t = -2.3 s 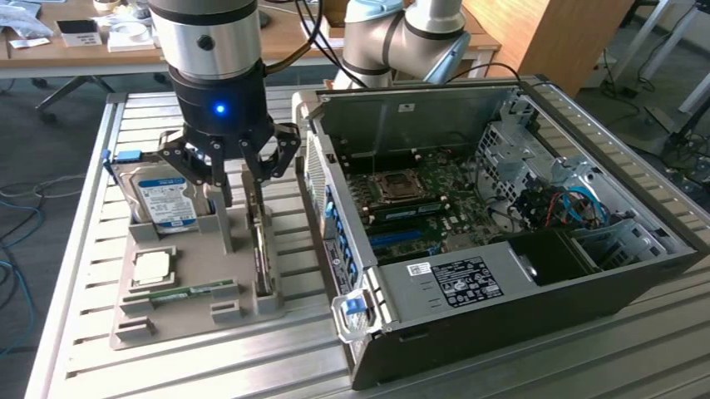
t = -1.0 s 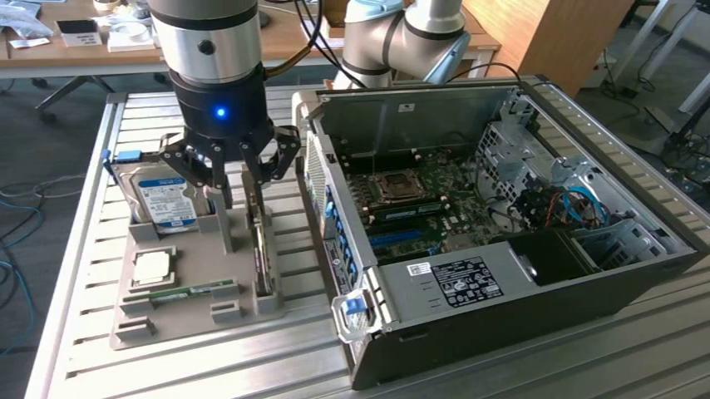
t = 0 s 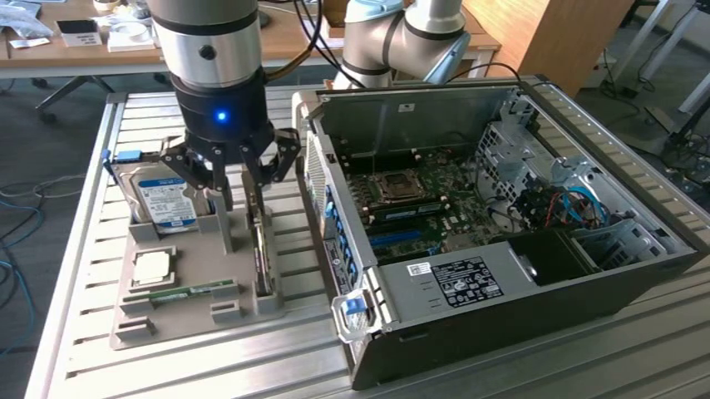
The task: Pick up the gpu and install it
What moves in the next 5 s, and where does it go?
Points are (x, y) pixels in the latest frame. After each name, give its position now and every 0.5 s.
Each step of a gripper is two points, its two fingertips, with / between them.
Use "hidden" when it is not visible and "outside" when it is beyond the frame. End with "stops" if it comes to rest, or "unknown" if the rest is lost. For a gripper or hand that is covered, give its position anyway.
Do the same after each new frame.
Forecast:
gripper: (259, 203)/(231, 206) (259, 205)/(231, 208) (259, 208)/(232, 211) (259, 210)/(233, 213) (260, 211)/(233, 214) (260, 211)/(233, 214) (260, 213)/(233, 215) (260, 214)/(233, 217) stops

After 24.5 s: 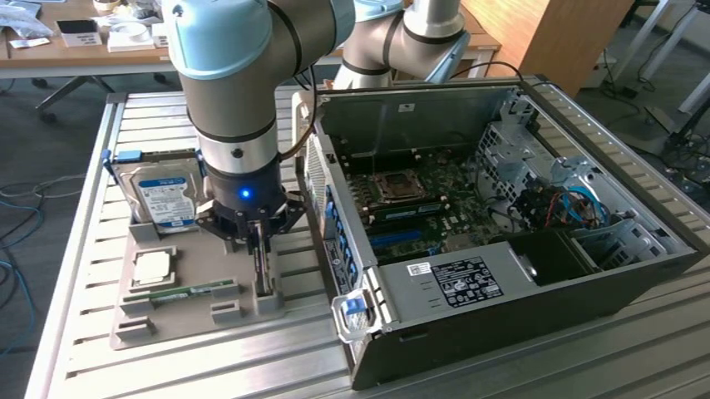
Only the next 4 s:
graphics card: (259, 242) (259, 242) (259, 241) (259, 239) (258, 236) (258, 233) (257, 228) (256, 222) (254, 216)
gripper: (266, 248)/(254, 250) (266, 248)/(254, 250) (266, 248)/(254, 250) (266, 246)/(253, 248) (265, 243)/(253, 244) (265, 239)/(252, 240) (264, 234)/(251, 235) (264, 228)/(250, 229) (263, 222)/(249, 224)

